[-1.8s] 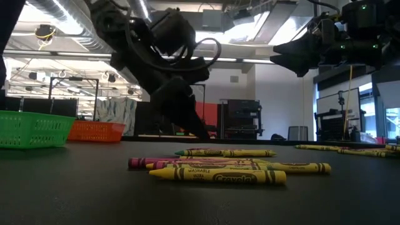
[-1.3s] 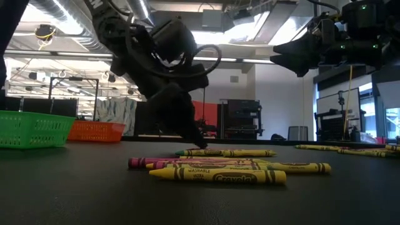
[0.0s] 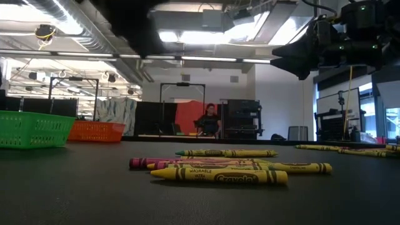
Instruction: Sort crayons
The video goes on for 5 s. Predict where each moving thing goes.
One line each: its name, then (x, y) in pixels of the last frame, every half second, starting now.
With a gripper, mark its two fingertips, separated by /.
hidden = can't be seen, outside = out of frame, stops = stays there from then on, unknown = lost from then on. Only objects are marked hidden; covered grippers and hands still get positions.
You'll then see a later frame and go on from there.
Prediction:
pink crayon: (159, 48) (36, 42) hidden hidden hidden hidden hidden hidden hidden hidden hidden
left gripper: (149, 56)/(152, 53) (39, 45)/(42, 41) outside outside (59, 50)/(63, 47) (152, 65)/(156, 61) (186, 99)/(189, 95) (214, 139)/(217, 134) (213, 148)/(217, 144) (213, 151)/(216, 147) (213, 152)/(216, 149)
right gripper: (270, 62)/(273, 51) (270, 64)/(272, 54) (270, 63)/(271, 52) (270, 66)/(272, 56) (270, 69)/(271, 60) (271, 69)/(271, 61) (272, 73)/(271, 64) (273, 76)/(270, 69) stops

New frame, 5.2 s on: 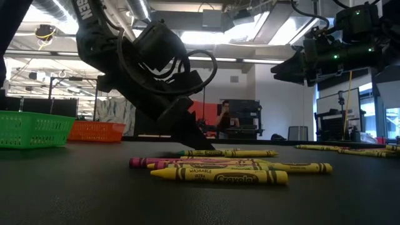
yellow-green crayon: (219, 150) (215, 140) (183, 99) (117, 88) (71, 99) (26, 109) hidden hidden hidden hidden hidden
left gripper: (213, 153)/(216, 150) (210, 143)/(212, 140) (177, 99)/(180, 97) (103, 86)/(106, 84) (56, 98)/(60, 96) (10, 111)/(14, 108) (58, 98)/(62, 95) (106, 85)/(109, 82) (153, 95)/(156, 91) (190, 117)/(195, 111) (200, 145)/(206, 139)

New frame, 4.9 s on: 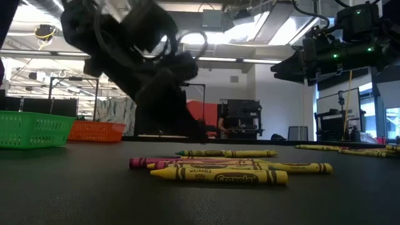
green-tipped crayon: (202, 153) (202, 153) (202, 153) (222, 146) (255, 144) (261, 143) (261, 143) (261, 143) (261, 143) (262, 143) (270, 143)
left gripper: (200, 144)/(206, 137) (202, 150)/(207, 145) (205, 156)/(208, 153) (196, 104)/(199, 102) (198, 109)/(201, 105) (187, 108)/(190, 104) (185, 107)/(188, 103) stops
right gripper: (274, 76)/(270, 69) (273, 77)/(270, 70) (273, 78)/(271, 71) (274, 79)/(271, 71) (278, 86)/(273, 80) (273, 99)/(265, 95) (253, 122)/(246, 118) (249, 133)/(241, 128) (250, 139)/(241, 136) (251, 142)/(246, 140) (257, 133)/(252, 130)

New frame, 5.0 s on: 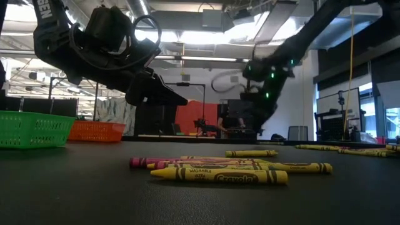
right gripper: (257, 133)/(252, 130) (274, 131)/(272, 130) (268, 144)/(266, 142) (268, 144)/(265, 142) (266, 143)/(263, 142) (264, 143)/(261, 141) (261, 144)/(260, 142) (259, 143)/(258, 141) (256, 142)/(255, 140) (264, 145)/(262, 143) (269, 134)/(267, 132)

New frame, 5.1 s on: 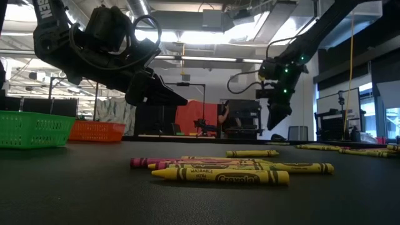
green-tipped crayon: (277, 144) (277, 144) (279, 144) (281, 144) (273, 136) (245, 122) (218, 103) (197, 87) (183, 79) (178, 81) (161, 83)
left gripper: (186, 105)/(188, 102) (186, 105)/(188, 102) (186, 105)/(188, 102) (186, 105)/(188, 102) (190, 99)/(192, 96) (194, 93)/(197, 89) (192, 95)/(194, 92) (191, 93)/(191, 90) (190, 89)/(190, 87) (188, 87)/(188, 85) (169, 88)/(169, 86)
right gripper: (270, 131)/(268, 129) (273, 144)/(271, 142) (274, 146)/(271, 144) (274, 146)/(271, 144) (264, 137)/(262, 135) (237, 118)/(235, 116) (212, 98)/(210, 96) (193, 83)/(191, 80) (179, 73)/(178, 70) (177, 68)/(176, 66) (189, 58)/(188, 55)

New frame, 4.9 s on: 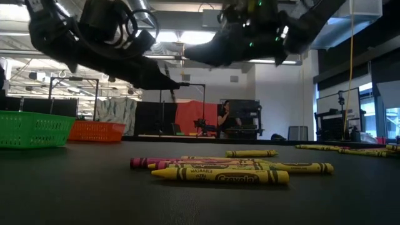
green-tipped crayon: (170, 83) (124, 85) (100, 106) hidden hidden hidden hidden hidden hidden hidden hidden
yellow crayon: (254, 153) (254, 153) (254, 153) (254, 153) (254, 153) (254, 153) (254, 153) (254, 153) (254, 153) (252, 152) (241, 146)
left gripper: (179, 88)/(179, 86) (127, 88)/(130, 86) (102, 109)/(106, 108) (96, 122)/(100, 122) (108, 112)/(112, 111) (163, 95)/(166, 92) (166, 94)/(168, 91) (168, 93)/(170, 90) stops
right gripper: (184, 55)/(184, 52) (209, 71)/(207, 67) (209, 73)/(206, 69) (208, 77)/(205, 73) (219, 89)/(216, 86) (258, 104)/(256, 101) (263, 116)/(256, 114) (268, 128)/(257, 126) (273, 141)/(257, 139) (271, 153)/(254, 151) (262, 149)/(253, 146)

